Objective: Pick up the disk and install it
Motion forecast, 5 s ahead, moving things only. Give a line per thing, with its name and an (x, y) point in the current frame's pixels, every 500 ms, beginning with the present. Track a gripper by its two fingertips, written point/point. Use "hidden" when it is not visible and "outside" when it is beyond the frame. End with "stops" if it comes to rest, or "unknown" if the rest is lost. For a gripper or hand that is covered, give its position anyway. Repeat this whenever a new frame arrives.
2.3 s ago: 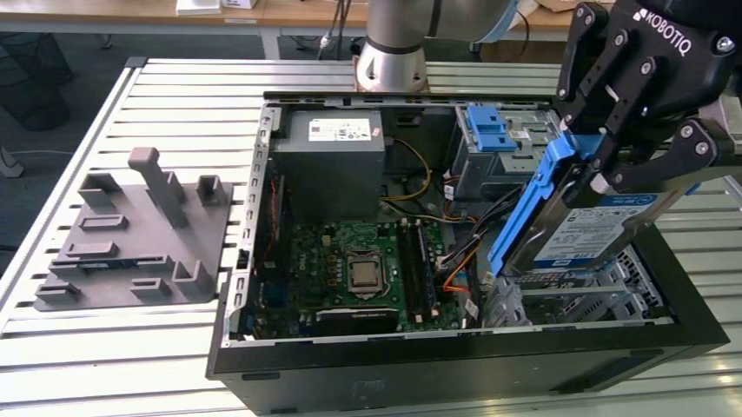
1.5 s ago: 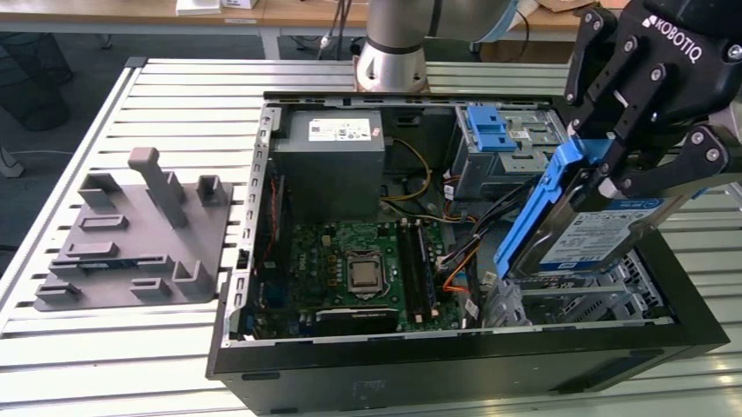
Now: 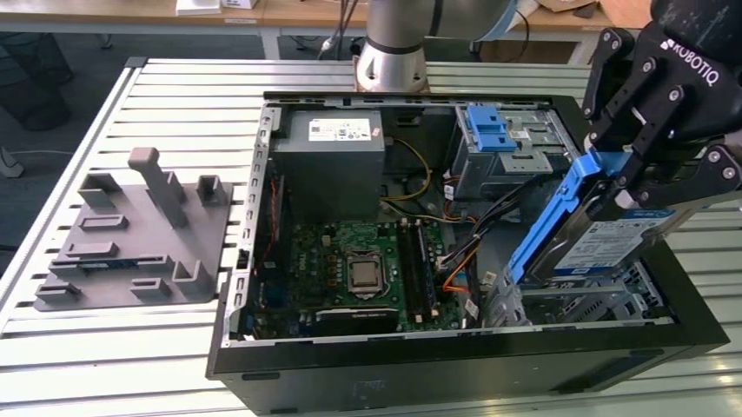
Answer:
hard disk in blue caddy: (603, 225) (603, 225) (604, 225) (604, 225) (604, 225) (603, 227) (603, 228) (602, 230) (602, 231) (602, 231) (563, 284)
black Robotiq gripper: (597, 217)/(588, 203) (597, 217)/(588, 203) (598, 217)/(588, 203) (598, 217)/(589, 203) (598, 217)/(589, 203) (598, 219)/(588, 205) (597, 221)/(588, 207) (595, 223)/(586, 209) (595, 224)/(586, 210) (595, 224)/(586, 210) (596, 225)/(575, 186)

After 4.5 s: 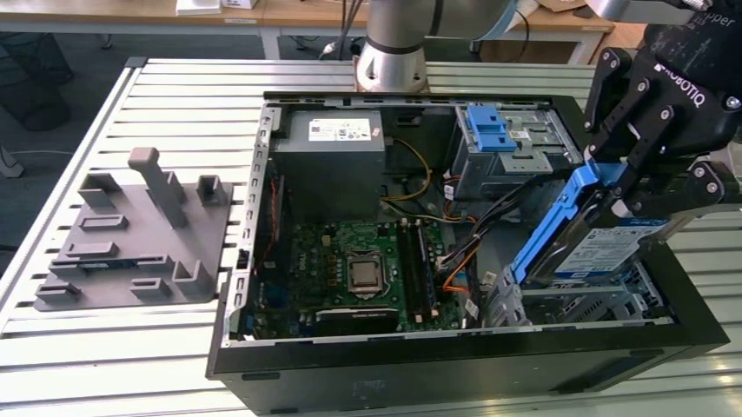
hard disk in blue caddy: (602, 231) (563, 284) (555, 294) stops
black Robotiq gripper: (595, 224)/(586, 210) (596, 225)/(575, 186) (591, 230)/(573, 189) (584, 232)/(569, 201) (575, 232)/(565, 219) (572, 234)/(564, 223) (572, 235)/(563, 224) (572, 235)/(563, 224) (570, 237)/(562, 225) (566, 240)/(559, 230) (563, 244)/(556, 234)

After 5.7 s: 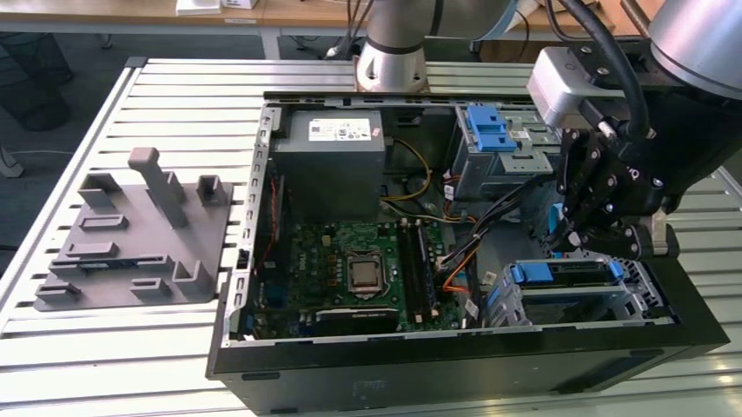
black Robotiq gripper: (558, 249)/(552, 240) (558, 249)/(552, 240) (561, 249)/(555, 240) (574, 248)/(568, 239) (594, 247)/(587, 237) (590, 238)/(583, 229) (588, 236)/(581, 226) (587, 236)/(580, 225) (588, 237)/(580, 222) stops

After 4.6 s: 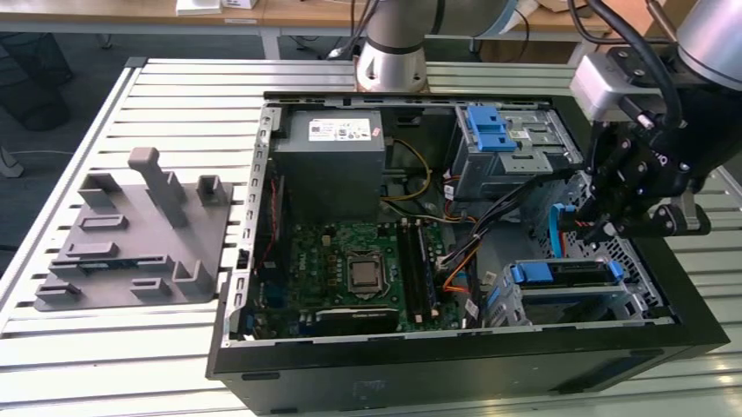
red-wired cable with black connector: (583, 227) (583, 227) (583, 227) (583, 227) (583, 227) (582, 234) (581, 240) (580, 243) stops
black Robotiq gripper: (590, 241)/(579, 217) (588, 242)/(577, 218) (586, 242)/(576, 221) (585, 242)/(577, 226) (583, 242)/(577, 231) (588, 249)/(582, 240) (587, 256)/(581, 246) (586, 260)/(580, 251) stops

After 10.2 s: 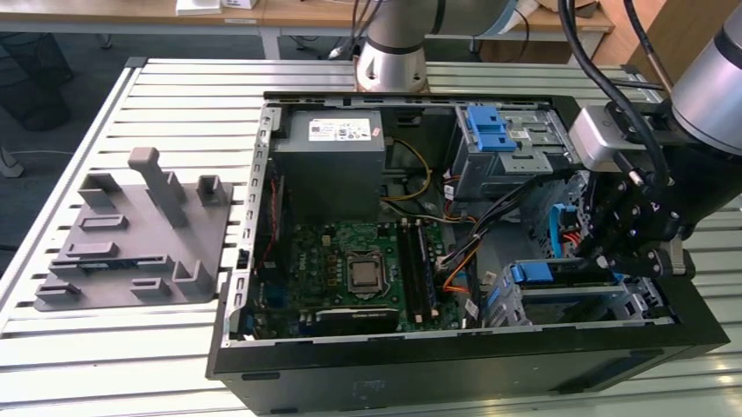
black Robotiq gripper: (584, 271)/(576, 256) (588, 269)/(579, 251) (590, 266)/(581, 247) (592, 263)/(583, 245) (592, 260)/(584, 246) (593, 259)/(585, 247) (594, 257)/(587, 246) (595, 255)/(588, 246) stops

